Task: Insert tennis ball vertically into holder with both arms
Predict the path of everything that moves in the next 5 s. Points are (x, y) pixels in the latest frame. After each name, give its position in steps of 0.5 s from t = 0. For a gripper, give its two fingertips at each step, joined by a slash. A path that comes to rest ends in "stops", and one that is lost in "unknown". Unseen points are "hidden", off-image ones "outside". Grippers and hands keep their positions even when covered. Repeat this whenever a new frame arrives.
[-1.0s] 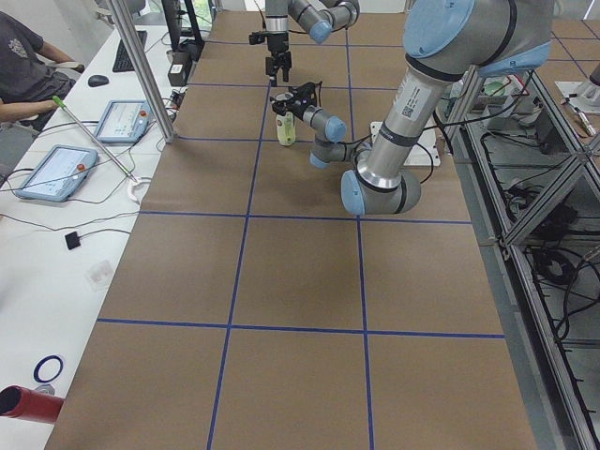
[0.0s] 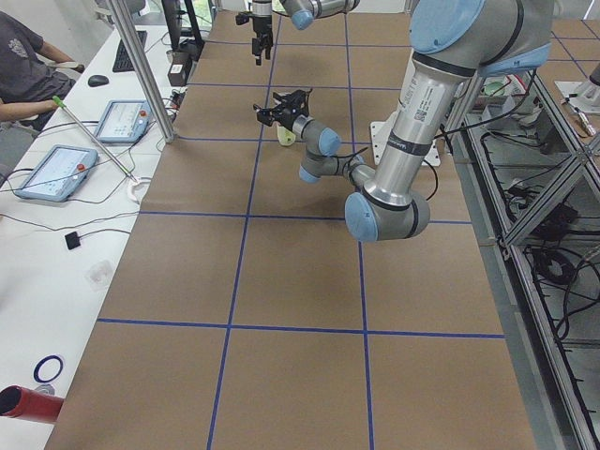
robot's left gripper: (255, 105)/(273, 95) (233, 164)/(248, 148) (206, 228)/(217, 210) (190, 282)/(198, 261) (213, 292)/(215, 263) (251, 288)/(250, 259) (267, 313)/(271, 281) (271, 326)/(274, 294) (266, 324)/(270, 292) (264, 322)/(268, 290) (262, 320)/(267, 288)
robot's right gripper: (259, 66)/(268, 61) (258, 51)/(263, 44) (259, 44)/(261, 35) (258, 38)/(259, 29) (262, 30)/(263, 22) (268, 24)/(270, 17) (272, 23)/(275, 16) (274, 22)/(277, 15) (273, 21)/(277, 14) stops

